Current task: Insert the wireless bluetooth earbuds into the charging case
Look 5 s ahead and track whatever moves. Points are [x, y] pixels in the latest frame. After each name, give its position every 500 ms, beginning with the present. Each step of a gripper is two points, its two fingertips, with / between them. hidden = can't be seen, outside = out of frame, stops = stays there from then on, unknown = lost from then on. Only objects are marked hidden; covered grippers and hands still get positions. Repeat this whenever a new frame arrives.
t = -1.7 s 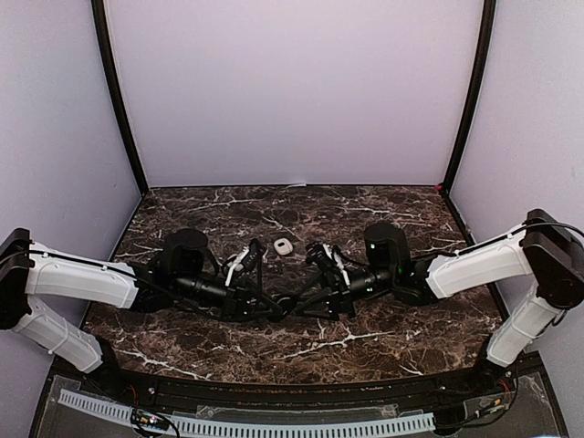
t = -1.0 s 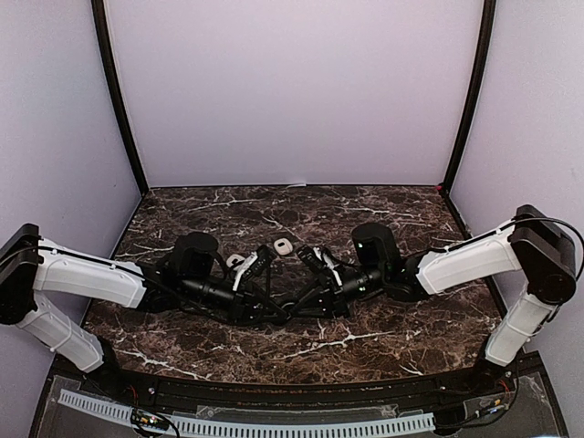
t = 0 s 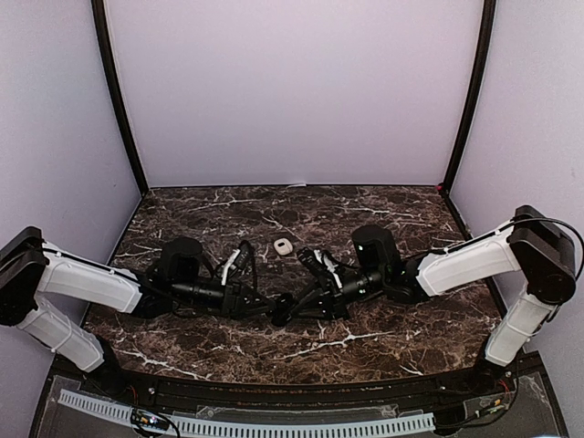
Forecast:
black charging case: [282, 309] [277, 300] [278, 276] [279, 264] [279, 260] [281, 259] [285, 259] [289, 257] [288, 259] [285, 261] [280, 263]
robot's left gripper: [267, 300]/[273, 305] [247, 296]/[253, 303] [227, 287]/[235, 300] [218, 283]/[229, 296] [244, 296]/[247, 314] [254, 288]/[257, 307] [260, 273]/[262, 292] [263, 269]/[265, 289] [267, 268]/[268, 285] [275, 274]/[274, 288] [277, 279]/[275, 292]
robot's right gripper: [292, 315]/[291, 308] [288, 309]/[287, 302] [286, 285]/[287, 279] [286, 272]/[289, 267] [285, 269]/[288, 264] [287, 269]/[290, 263] [290, 270]/[292, 263] [297, 268]/[298, 261] [297, 271]/[297, 263] [296, 272]/[296, 264] [288, 277]/[289, 269]

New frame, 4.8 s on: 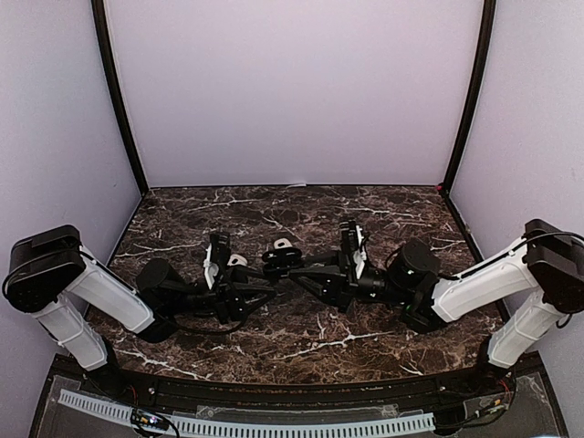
black charging case: [282, 263] [276, 264] [270, 266] [264, 268] [258, 270] [252, 271] [246, 273] [240, 275] stops
robot's left gripper: [277, 279]/[275, 292] [277, 280]/[275, 291] [275, 278]/[274, 289] [275, 278]/[274, 286] [247, 277]/[245, 285] [230, 274]/[230, 280] [239, 273]/[239, 279] [237, 281]/[237, 288] stops
robot's right gripper: [290, 274]/[291, 266] [287, 279]/[287, 271] [284, 281]/[285, 274] [283, 280]/[284, 272] [307, 276]/[311, 261] [332, 264]/[341, 256] [333, 267]/[347, 263] [340, 273]/[356, 272] [335, 280]/[348, 279] [326, 267]/[338, 265] [304, 262]/[315, 258]

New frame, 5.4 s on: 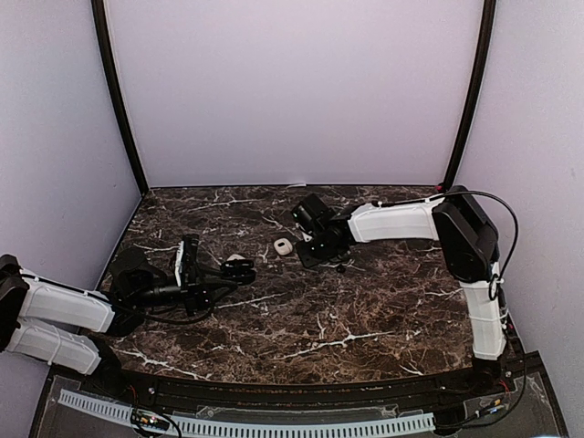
black charging case: [238, 271] [238, 271] [238, 271] [238, 271] [238, 271] [238, 271] [238, 271] [238, 271] [241, 275] [248, 284] [253, 293]
robot's left gripper: [234, 278]/[235, 285] [234, 278]/[235, 285] [234, 278]/[235, 285] [235, 279]/[236, 286] [234, 279]/[236, 286] [234, 278]/[235, 286] [234, 278]/[235, 286] [234, 279]/[235, 286] [234, 279]/[235, 286] [239, 287]/[239, 294] [267, 316]/[265, 325]
robot's right gripper: [305, 258]/[317, 253] [305, 263]/[316, 259] [317, 273]/[320, 271] [319, 278]/[326, 275] [292, 262]/[302, 258] [298, 262]/[308, 257] [300, 260]/[310, 256] [309, 258]/[314, 256] [312, 256]/[315, 254] [316, 255]/[319, 253] [307, 282]/[308, 280]

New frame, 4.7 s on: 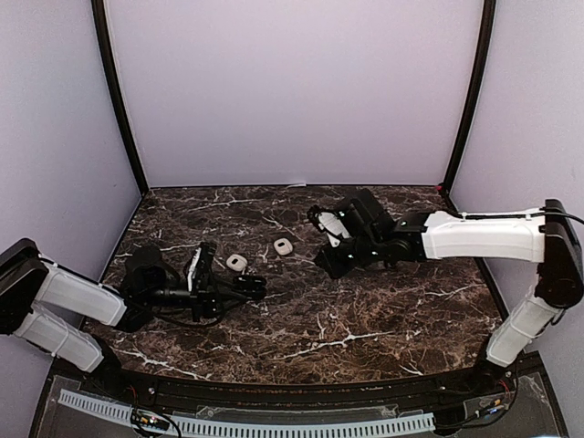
black charging case: [250, 287] [255, 296] [260, 304] [265, 312] [270, 321] [275, 329] [280, 337] stops
robot's left gripper: [245, 293]/[245, 300] [269, 321]/[267, 330] [275, 331]/[273, 341] [275, 334]/[273, 344] stops
robot's right gripper: [316, 262]/[319, 260] [302, 295]/[303, 292] [289, 333]/[290, 330] [288, 336]/[289, 332] [287, 336]/[288, 333] [277, 338]/[277, 335] [273, 338]/[273, 334] [269, 338]/[271, 331] [270, 333]/[272, 324] [275, 329]/[276, 322] [275, 336]/[277, 329]

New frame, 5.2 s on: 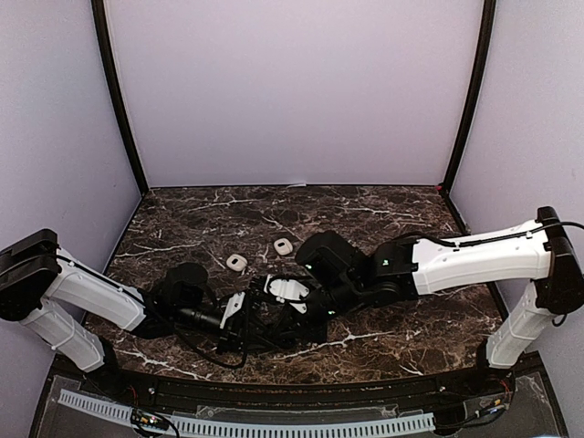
black charging case: [280, 337] [280, 337] [280, 337] [280, 337] [280, 337] [279, 335] [280, 321] hidden hidden hidden hidden
robot's left gripper: [274, 336]/[272, 346] [274, 336]/[272, 346] [274, 336]/[272, 346] [273, 339]/[271, 348] [274, 337]/[272, 347] [274, 336]/[272, 346] [272, 318]/[272, 328] [281, 306]/[283, 317] stops
robot's right gripper: [275, 336]/[276, 329] [274, 338]/[276, 327] [272, 339]/[275, 326] [273, 333]/[273, 332] [281, 330]/[282, 329] [289, 328]/[291, 319] [295, 337]/[295, 321] [289, 327]/[289, 312] [290, 317]/[293, 300] [288, 321]/[291, 303] [286, 321]/[288, 300]

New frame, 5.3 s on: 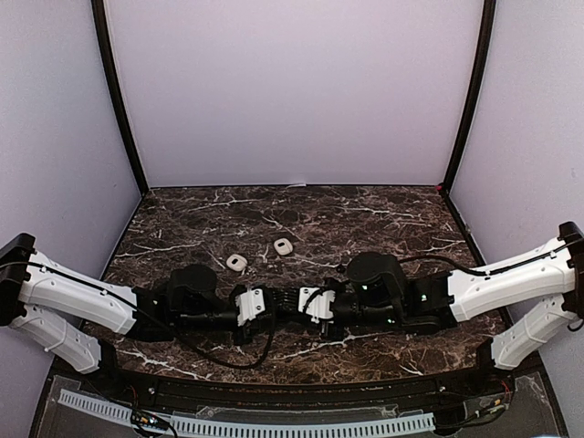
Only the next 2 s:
robot's right gripper: [286, 320]/[287, 307] [288, 320]/[289, 317] [291, 326]/[291, 321] [290, 320]/[291, 313] [292, 320]/[293, 310]

